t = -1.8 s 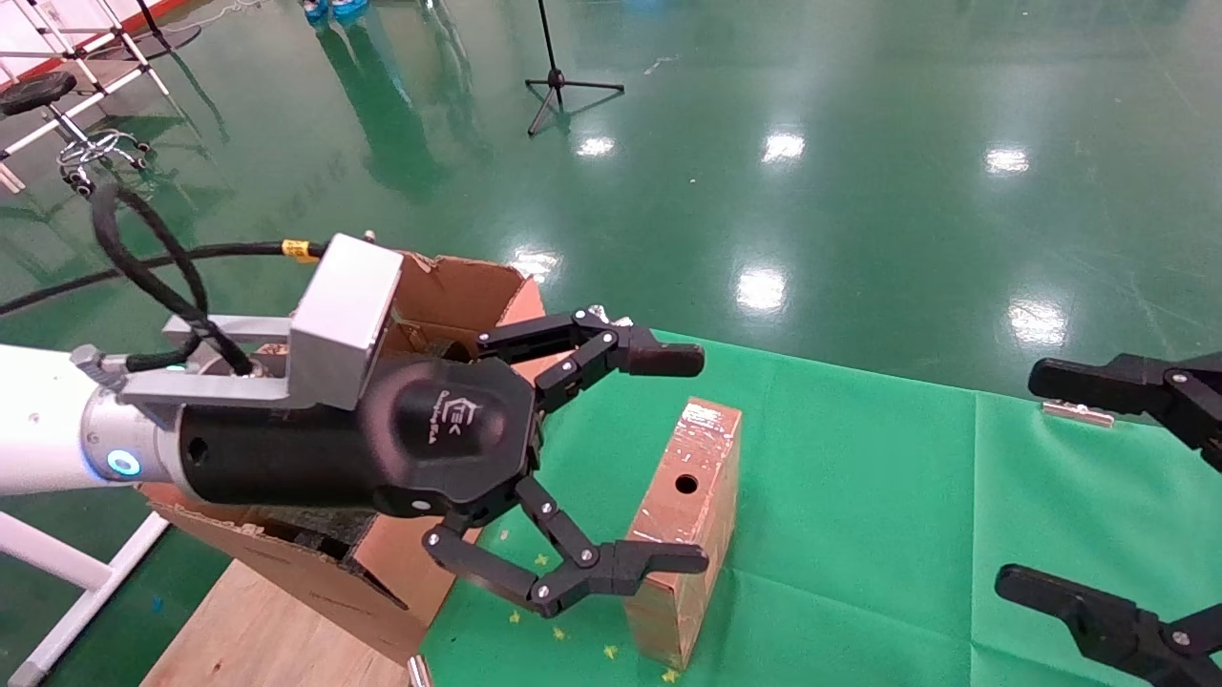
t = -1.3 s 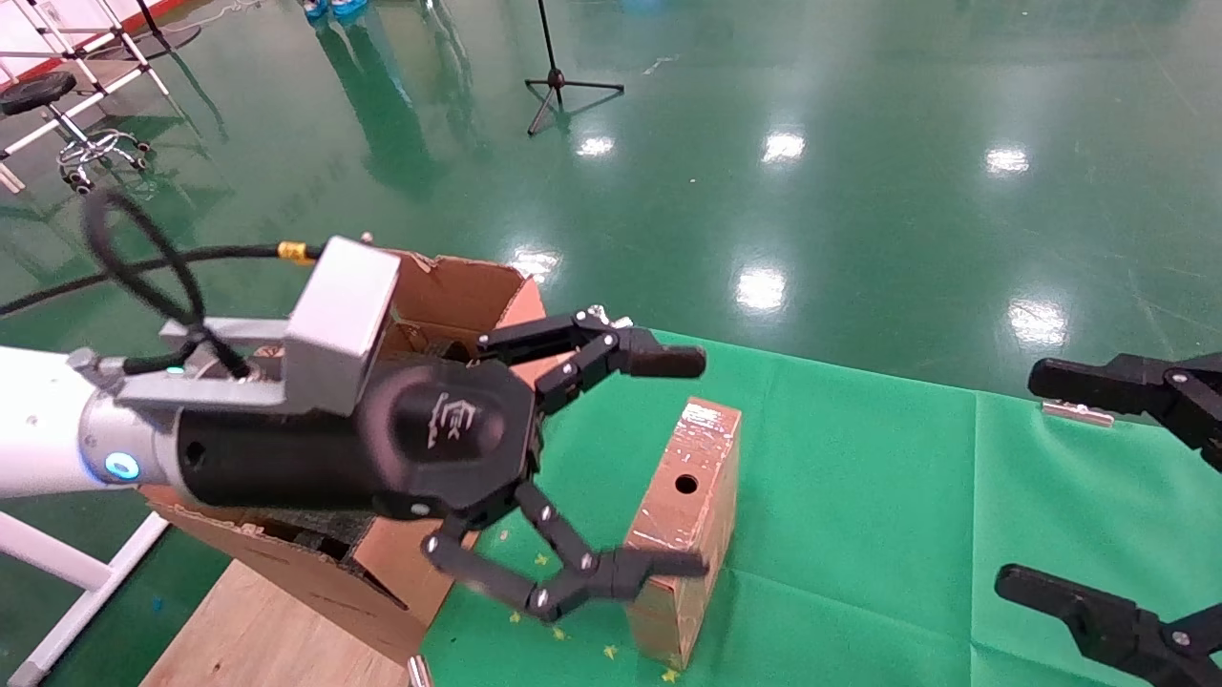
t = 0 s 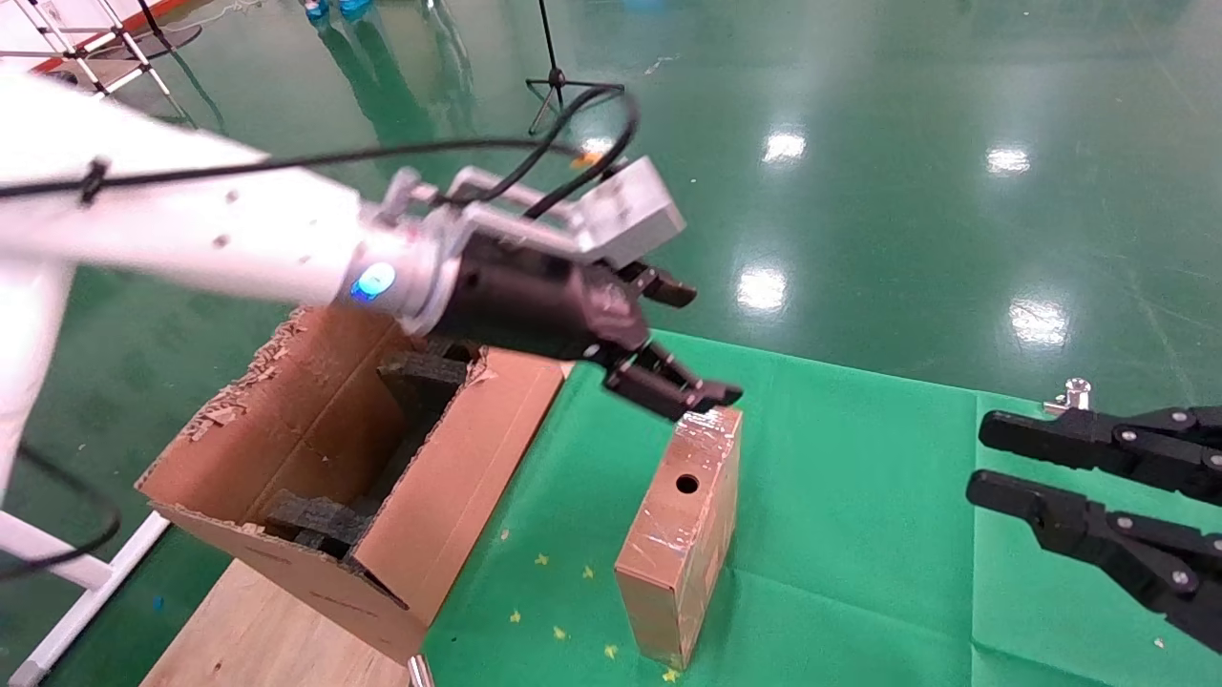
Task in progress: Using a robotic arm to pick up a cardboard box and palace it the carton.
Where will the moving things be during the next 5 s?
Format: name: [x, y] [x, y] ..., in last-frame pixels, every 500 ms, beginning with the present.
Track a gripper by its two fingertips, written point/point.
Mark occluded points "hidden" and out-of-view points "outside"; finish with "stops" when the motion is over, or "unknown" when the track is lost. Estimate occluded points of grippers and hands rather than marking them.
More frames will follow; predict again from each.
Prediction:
small brown cardboard box: [682, 532] [682, 532] [682, 532] [682, 532] [682, 532] [682, 532] [688, 525] [569, 254] [359, 284] [306, 348] [287, 377]
robot's left gripper: [743, 395]/[710, 311] [769, 434]/[711, 366] [750, 500]/[692, 431] [743, 535]/[687, 462] [743, 535]/[689, 463] [741, 531]/[694, 469] [732, 472]/[706, 438] [576, 206]/[562, 192] [361, 243]/[350, 230] [300, 309]/[287, 300] [274, 321]/[261, 313]
robot's right gripper: [1190, 575]/[1200, 504] [1187, 544]/[1190, 530] [1187, 542]/[1189, 531] [1188, 542]/[1189, 531] [1187, 549]/[1191, 525] [1192, 585]/[1205, 497] [1220, 648]/outside outside stops

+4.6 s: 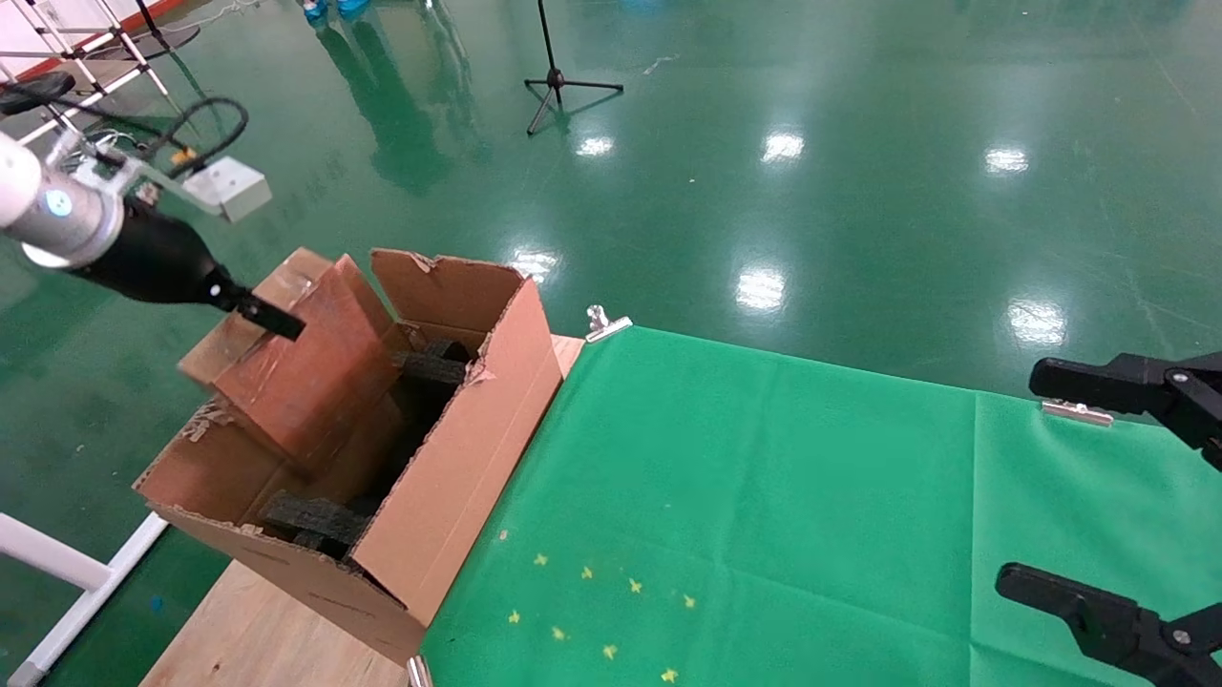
small brown cardboard box: [296, 361] [284, 382] [306, 408] [319, 437] [325, 445] [329, 440] [364, 472] [386, 496] stops
robot's left gripper: [294, 316]/[281, 307] [275, 323]/[262, 315] [299, 366]/[288, 360] [321, 410]/[312, 404] [330, 416]/[322, 411] [333, 421]/[315, 410] [354, 399]/[317, 377] [387, 320]/[344, 283] [402, 333]/[363, 288] [477, 344]/[443, 294] [566, 368]/[539, 305]

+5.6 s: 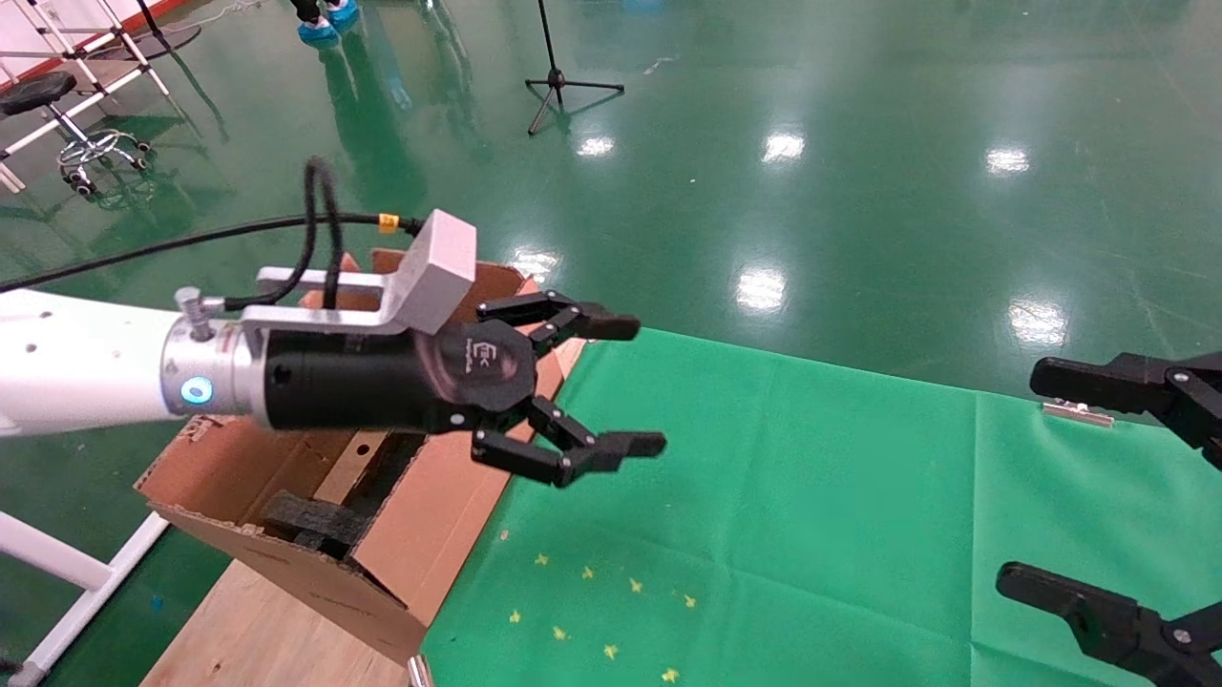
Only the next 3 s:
robot's left gripper: [654, 432]/[638, 330] [683, 534]/[683, 370] [682, 566]/[687, 383] [682, 551]/[686, 377] stops

